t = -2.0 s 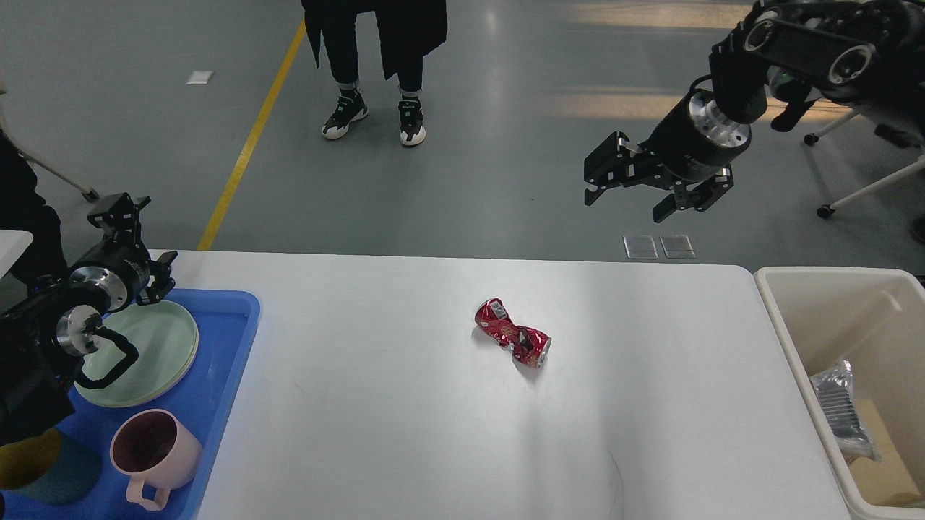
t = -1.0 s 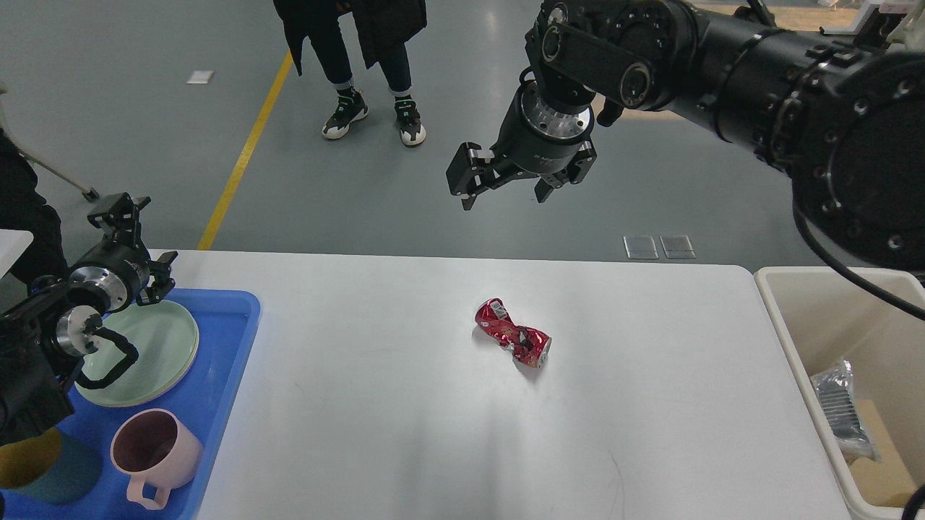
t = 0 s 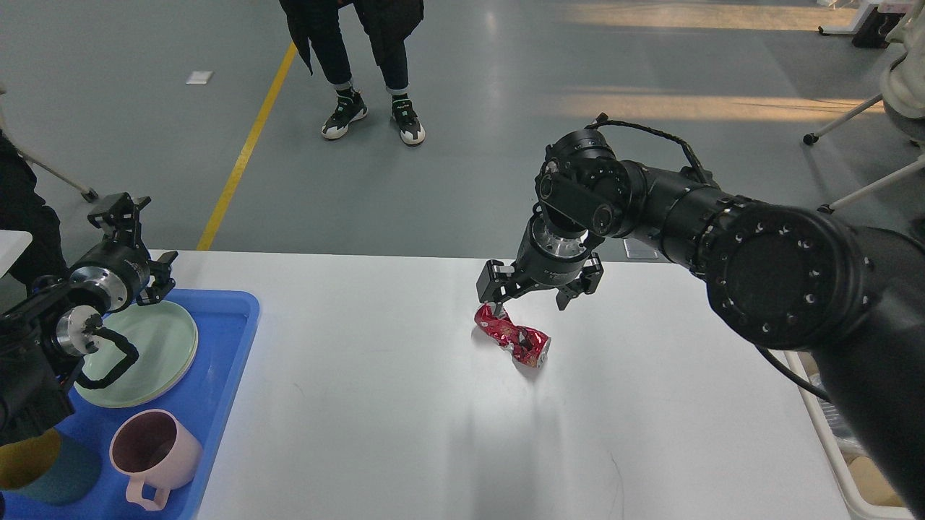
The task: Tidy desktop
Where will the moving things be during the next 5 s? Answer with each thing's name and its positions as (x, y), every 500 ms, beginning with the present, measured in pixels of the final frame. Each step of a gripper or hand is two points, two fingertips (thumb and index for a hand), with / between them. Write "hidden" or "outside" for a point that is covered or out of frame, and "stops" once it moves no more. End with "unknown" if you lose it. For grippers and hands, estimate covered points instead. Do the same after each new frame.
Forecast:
hand of person in grey sweater on the right: outside outside outside outside outside outside (35, 111)/(42, 118) (65, 68)/(72, 76) (95, 79)/(99, 87) (129, 96)/(139, 103) (251, 133)/(259, 140)
hand of person in black coat: outside outside outside outside (361, 26)/(358, 38) (431, 73)/(428, 92) (485, 162)/(480, 188) (529, 214)/(526, 239) (521, 188)/(519, 211) (481, 147)/(475, 167) (477, 117)/(469, 136)
robot's right gripper: (495, 312)/(554, 307) (488, 335)/(547, 331) (461, 337)/(521, 334) (414, 343)/(476, 345) (413, 353)/(475, 357) (426, 310)/(484, 317) (451, 327)/(506, 331) (473, 328)/(527, 332) (486, 340)/(538, 343) (495, 339)/(548, 344) (506, 337)/(558, 344)

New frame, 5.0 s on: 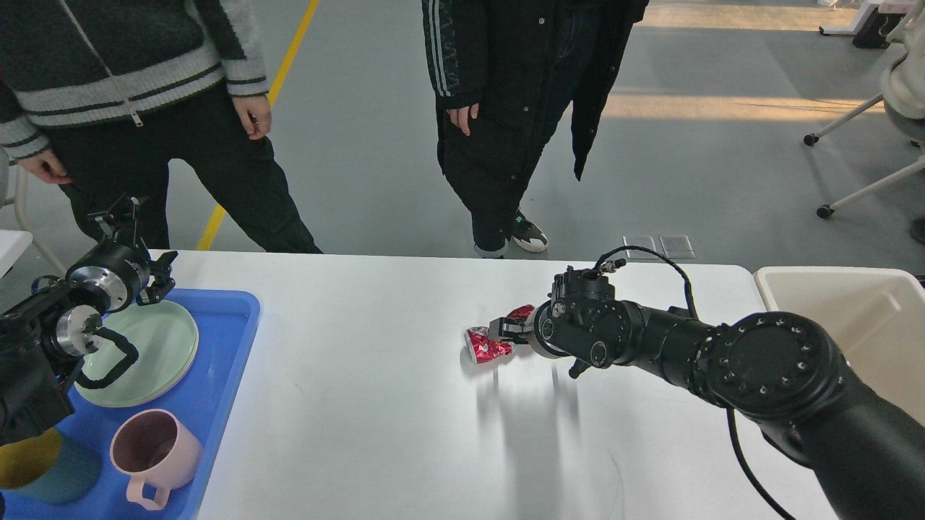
crushed red can: (504, 334) (506, 337) (516, 346) (533, 356) (531, 353) (537, 332) (542, 312) (558, 289) (602, 206) (691, 175) (809, 188)
hand of person in grey sweater on the left: (64, 173)/(69, 182) (114, 123)/(117, 132) (117, 94)/(121, 104) (118, 93)/(120, 103) (104, 108)/(106, 118) (113, 84)/(116, 94) (123, 60)/(125, 70) (114, 48)/(117, 57) (51, 67)/(54, 77) outside outside
hand of person in grey sweater on the right: (249, 131)/(257, 139) (366, 210)/(371, 225) (384, 284)/(398, 299) (261, 176)/(264, 187) (294, 136)/(303, 148) (283, 93)/(290, 104) (271, 50)/(278, 60) (278, 28)/(284, 38) (216, 42)/(224, 51) (125, 52)/(134, 62) (80, 57)/(88, 68)
hand of person in black coat: (476, 116)/(468, 134) (531, 212)/(520, 243) (545, 286)/(529, 312) (519, 236)/(509, 257) (448, 119)/(444, 129) (431, 74)/(428, 84) (415, 29)/(413, 39) outside outside outside outside
robot's right gripper: (506, 337)/(558, 344) (503, 338)/(555, 345) (499, 342)/(551, 349) (499, 343)/(551, 350) (511, 369)/(538, 373) (522, 376)/(522, 376) (529, 332)/(529, 332) (548, 285)/(548, 285) (571, 212)/(571, 212) (675, 174)/(675, 174) (795, 184)/(795, 184)

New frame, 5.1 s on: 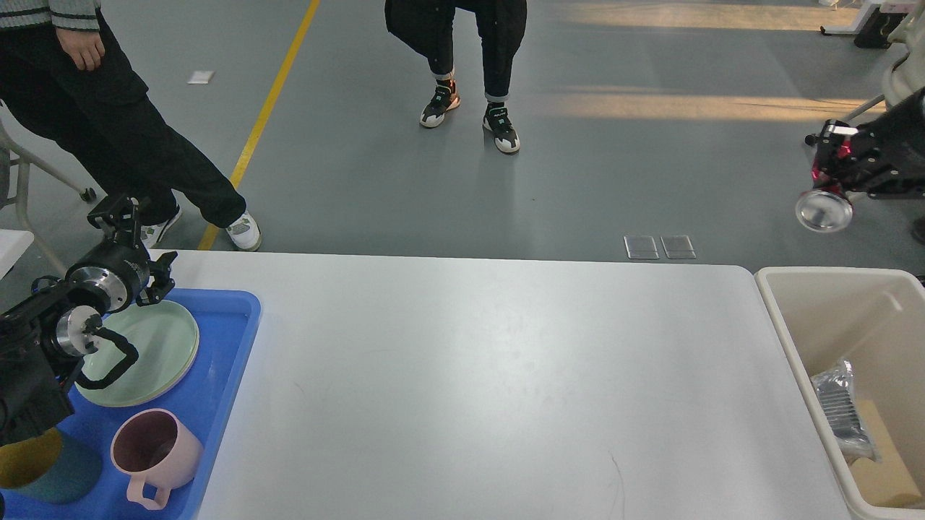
crushed red can: (828, 191) (919, 252) hidden (918, 382) (906, 418) (890, 458) (882, 484) stops
hand of person in grey sweater on the right: (74, 58)/(82, 69) (85, 61)/(101, 72) (81, 56)/(94, 67) (82, 51)/(94, 64) (79, 53)/(91, 66) (80, 53)/(93, 66) (92, 55)/(104, 68) (137, 63)/(148, 77) (171, 78)/(180, 89) (157, 86)/(165, 98) (151, 90)/(158, 102)
robot's right gripper: (816, 188)/(816, 188) outside outside outside (911, 400)/(916, 404) (898, 395)/outside (890, 374)/outside (905, 286)/outside (839, 173)/(895, 218) (684, 75)/(705, 139) (560, 70)/(568, 140)

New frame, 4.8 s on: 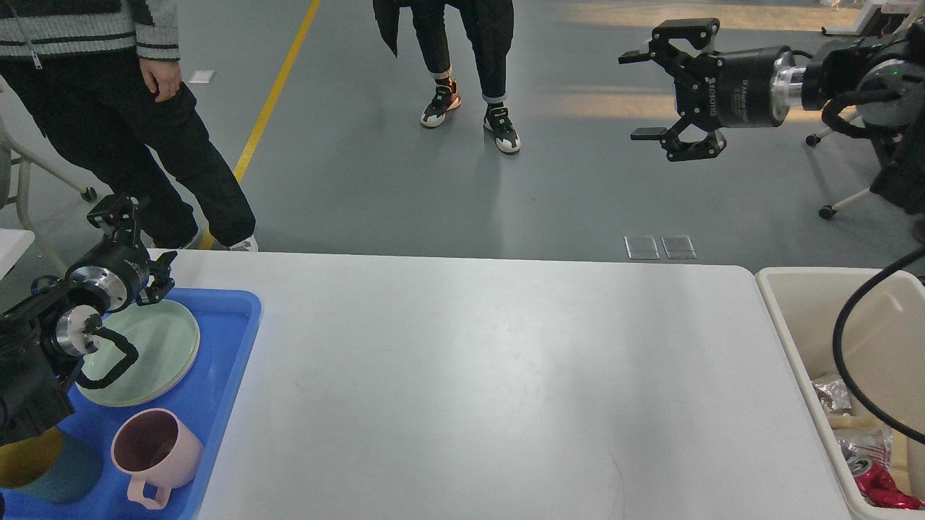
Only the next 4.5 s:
hand of person in grey sweater on the left: outside outside (22, 106)/(20, 117) (30, 106)/(30, 118) (33, 102)/(35, 115) (37, 100)/(40, 112) (40, 96)/(43, 108) (35, 92)/(38, 103) (27, 95)/(30, 106) (20, 98)/(22, 110)
hand of person in grey sweater on the right: (150, 90)/(158, 101) (151, 90)/(158, 103) (158, 92)/(166, 105) (168, 94)/(175, 105) (176, 95)/(182, 105) (184, 95)/(190, 105) (187, 95)/(192, 105) (178, 94)/(184, 106) (168, 96)/(175, 109) (159, 98)/(166, 111)
robot's right gripper: (609, 61)/(619, 130) (513, 80)/(519, 150) (462, 109)/(465, 177) (469, 156)/(468, 219) (493, 182)/(487, 241) (462, 205)/(461, 264) (470, 212)/(463, 270) (511, 178)/(489, 230) (494, 191)/(480, 243) (505, 202)/(490, 253)

